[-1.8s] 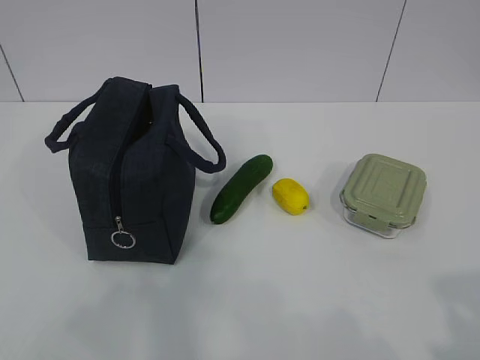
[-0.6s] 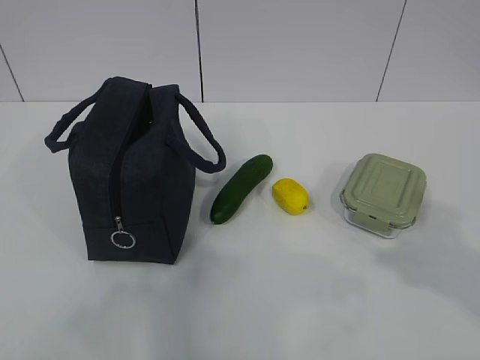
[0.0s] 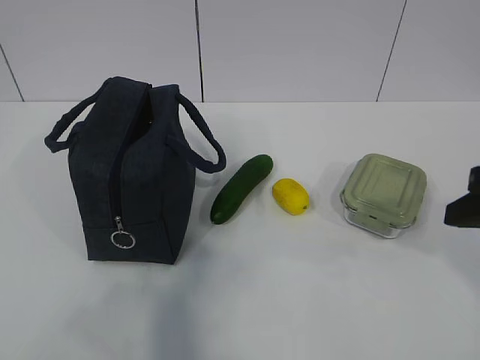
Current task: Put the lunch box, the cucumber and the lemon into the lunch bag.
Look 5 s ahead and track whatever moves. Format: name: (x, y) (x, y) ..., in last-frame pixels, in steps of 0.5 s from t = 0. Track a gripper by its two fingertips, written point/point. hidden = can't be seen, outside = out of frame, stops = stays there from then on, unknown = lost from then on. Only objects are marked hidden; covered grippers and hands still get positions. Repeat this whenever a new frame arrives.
robot's right gripper: (449, 221)/outside (407, 195)/(437, 206) (392, 174)/(415, 192) (429, 156)/(445, 177) (420, 155)/(431, 172) (426, 158)/(439, 173) (421, 161)/(440, 186) (405, 182)/(423, 210) (400, 184)/(415, 212) (397, 183)/(411, 212) (397, 177)/(412, 204)

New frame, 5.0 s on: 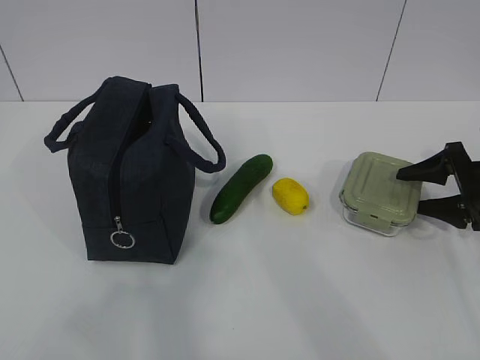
green-lidded lunch box: (381, 193) (381, 193) (380, 193) (379, 193) (377, 194) (375, 195) (373, 195) (370, 192) (368, 189) (371, 171) (349, 149)
robot's right gripper: (397, 176)/(412, 204) (391, 179)/(407, 205) (391, 184)/(407, 210) (392, 186)/(405, 206) (391, 187)/(403, 206) (391, 187)/(402, 204) (391, 188)/(401, 204) (389, 186)/(397, 202) (386, 182)/(393, 199) (391, 165)/(398, 181) (374, 142)/(381, 158)

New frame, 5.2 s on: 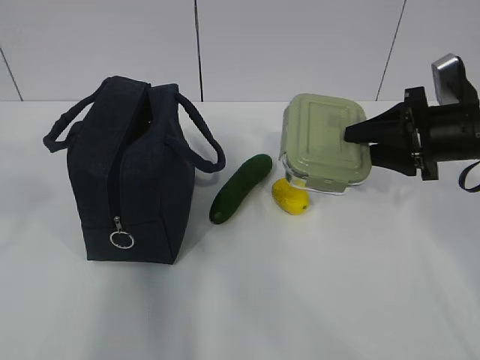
navy lunch bag: (132, 170) (131, 170) (129, 170) (120, 160) (104, 142) (96, 128) (114, 130) (119, 146) (123, 165) (126, 169) (127, 169)
green-lidded lunch box: (325, 144) (286, 137) (246, 131) (217, 126) (196, 122) (175, 116) (158, 112) (140, 140) (136, 159) (140, 164) (139, 171)
robot's left gripper: outside (9, 117)/(38, 109) (73, 113)/(96, 105) (98, 134)/(99, 134) (98, 108)/(98, 108) (109, 61)/(110, 61) (122, 47)/(123, 46) (134, 71)/(135, 70) (147, 111)/(147, 111) (150, 113)/(150, 113) (151, 111)/(151, 111)
robot's right gripper: (344, 137)/(352, 153) (296, 128)/(303, 146) (261, 121)/(268, 141) (231, 109)/(239, 129) (202, 92)/(211, 113) (200, 119)/(210, 138) (174, 102)/(186, 121) (149, 132)/(163, 148) (145, 157)/(159, 171) (152, 162)/(167, 177) (151, 170)/(166, 185)

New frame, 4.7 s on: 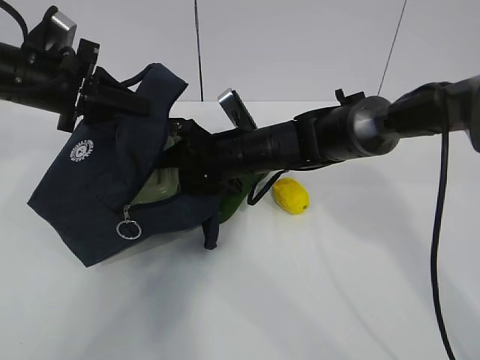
navy lunch bag: (127, 169) (128, 169) (129, 169) (129, 169) (130, 169) (119, 170) (105, 172) (102, 173) stops
green-lidded lunch box: (141, 165) (137, 175) (137, 179) (138, 181) (138, 182) (132, 183) (119, 188) (115, 189) stops
robot's left gripper: (150, 111)/(151, 111) (150, 112)/(151, 112) (151, 112)/(151, 112) (151, 113)/(152, 113) (152, 114)/(152, 114) (129, 126)/(129, 126) (72, 145)/(72, 145) (71, 146)/(71, 146) stops
robot's right gripper: (152, 165)/(168, 180) (147, 169)/(165, 187) (145, 163)/(164, 185) (165, 160)/(186, 178) (211, 141)/(241, 146) (266, 150)/(301, 150) (257, 140)/(292, 143) (234, 167)/(269, 173) (227, 170)/(260, 179) (217, 164)/(248, 175) (224, 172)/(254, 181)

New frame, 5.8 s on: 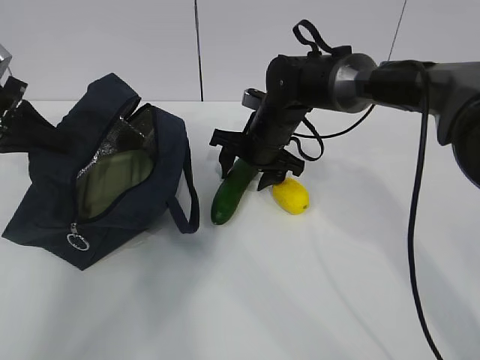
navy lunch bag: (101, 174) (101, 174) (101, 174) (101, 174) (99, 174) (97, 171) (101, 163) stops
green cucumber: (235, 187) (236, 188) (236, 189) (237, 190) (191, 139) (145, 112) (114, 138) (128, 165) (113, 168) (110, 167) (117, 165)
robot's left gripper: (69, 149)/(69, 149) (69, 149)/(69, 149) (69, 149)/(69, 149) (69, 150)/(69, 149) (69, 149)/(69, 148) (70, 140)/(70, 139) (83, 112)/(83, 111) (83, 113)/(83, 112) (82, 116)/(82, 115) (81, 119)/(81, 119) (78, 129)/(78, 129)
robot's right gripper: (223, 177)/(253, 186) (224, 179)/(254, 189) (225, 187)/(247, 195) (223, 190)/(241, 193) (178, 134)/(196, 140) (133, 100)/(151, 112) (90, 126)/(110, 138) (110, 165)/(129, 174) (100, 142)/(129, 158) (121, 118)/(153, 134) (156, 72)/(191, 78)

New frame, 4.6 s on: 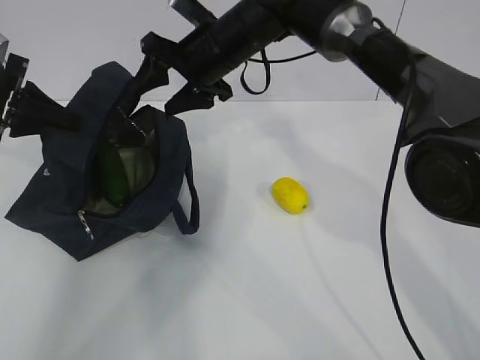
yellow lemon: (290, 196) (290, 196) (290, 196) (290, 196) (290, 196) (290, 196) (290, 196) (291, 196) (294, 200) (257, 174) (217, 146)
robot's right gripper: (128, 97)/(160, 111) (173, 70)/(208, 72) (262, 149)/(296, 136) (294, 166)/(326, 153) (279, 187)/(307, 173) (273, 200)/(300, 186) (275, 203)/(300, 189) (275, 202)/(300, 188) (279, 200)/(295, 191) (255, 183)/(272, 177) (180, 137)/(198, 141)

